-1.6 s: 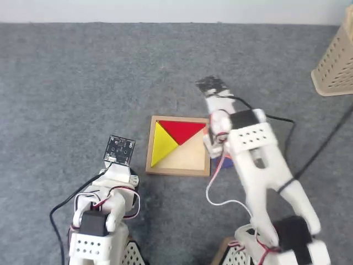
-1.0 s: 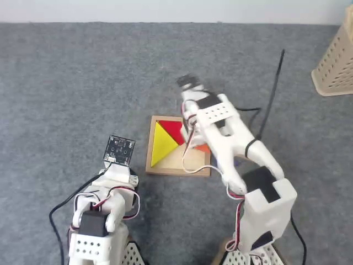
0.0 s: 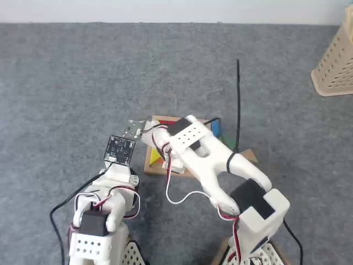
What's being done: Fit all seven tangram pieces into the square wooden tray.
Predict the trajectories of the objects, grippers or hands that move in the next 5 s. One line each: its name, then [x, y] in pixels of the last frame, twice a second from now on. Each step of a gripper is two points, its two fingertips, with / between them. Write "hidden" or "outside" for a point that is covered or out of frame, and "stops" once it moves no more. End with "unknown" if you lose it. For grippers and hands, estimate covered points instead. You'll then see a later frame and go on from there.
orange parallelogram: [172, 160] [172, 160] [173, 158] [177, 150] [171, 155] [165, 160] stops
right gripper: [173, 166]/[177, 155] [173, 166]/[177, 155] [174, 164]/[179, 153] [177, 156]/[185, 145] [173, 156]/[181, 146] [169, 156]/[178, 146] [174, 154]/[182, 145] [176, 148]/[184, 139] [176, 147]/[185, 139] [178, 152]/[186, 143] [178, 156]/[185, 147]

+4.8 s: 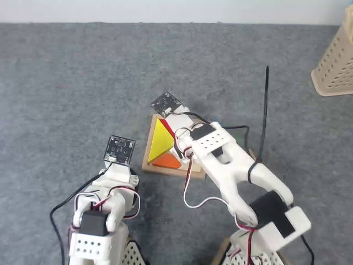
right gripper: [179, 155]/[187, 146] [176, 157]/[183, 149] [172, 160]/[179, 151] [169, 162]/[176, 153] [168, 161]/[176, 152] [167, 160]/[175, 151] [227, 153]/[235, 144] [245, 164]/[252, 151] [245, 163]/[252, 150] [245, 160]/[252, 148] [245, 160]/[251, 147]

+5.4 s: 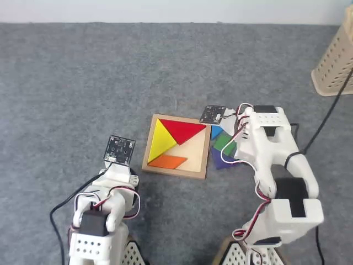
small tan triangle: hidden hidden [246, 160] [247, 162] hidden hidden hidden hidden hidden [180, 153] [179, 153]
right gripper: [244, 160]/[249, 147] [244, 161]/[250, 149] [243, 157]/[251, 147] [244, 155]/[253, 145] [245, 158]/[252, 148] [245, 163]/[250, 152] [239, 162]/[244, 152] [213, 157]/[218, 148] [187, 153]/[192, 143] [179, 155]/[183, 146] [177, 156]/[182, 147]

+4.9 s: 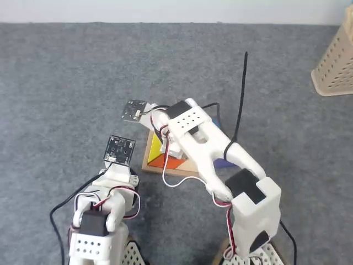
right gripper: [177, 156]/[181, 147] [178, 157]/[182, 147] [178, 156]/[183, 144] [179, 152]/[185, 142] [182, 153]/[189, 146] [178, 153]/[184, 146] [176, 152]/[183, 145] [170, 158]/[176, 151] stops

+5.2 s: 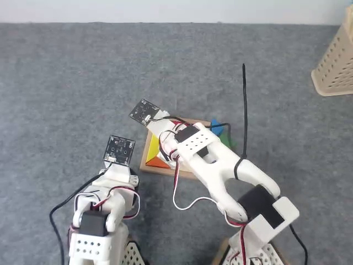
green square: [225, 145] hidden hidden hidden hidden hidden hidden hidden hidden hidden [192, 146]
purple triangle: [223, 160] [223, 160] [222, 160] [221, 160] [219, 161] [216, 162] stops
right gripper: [168, 157]/[174, 151] [178, 150]/[185, 143] [200, 149]/[211, 142] [218, 148]/[232, 140] [219, 150]/[232, 139] [220, 151]/[232, 137] [220, 151]/[232, 135] [218, 146]/[229, 130] [183, 153]/[195, 137] [185, 150]/[198, 135] [187, 147]/[200, 133]

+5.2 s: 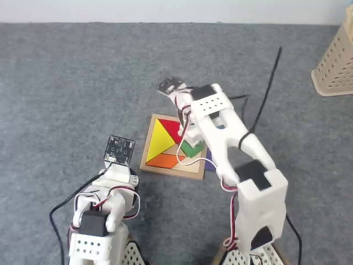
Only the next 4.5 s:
small blue triangle: [217, 129] [217, 129] [217, 129] [216, 130] [217, 131] [218, 131] [210, 130] [194, 134] [191, 138] [190, 140]
right gripper: [188, 146]/[201, 132] [186, 146]/[200, 132] [207, 124]/[223, 118] [210, 133]/[223, 126] [211, 132]/[223, 125] [213, 132]/[222, 124] [205, 131]/[213, 123] [194, 137]/[197, 127] [194, 141]/[190, 132] [195, 142]/[186, 135]

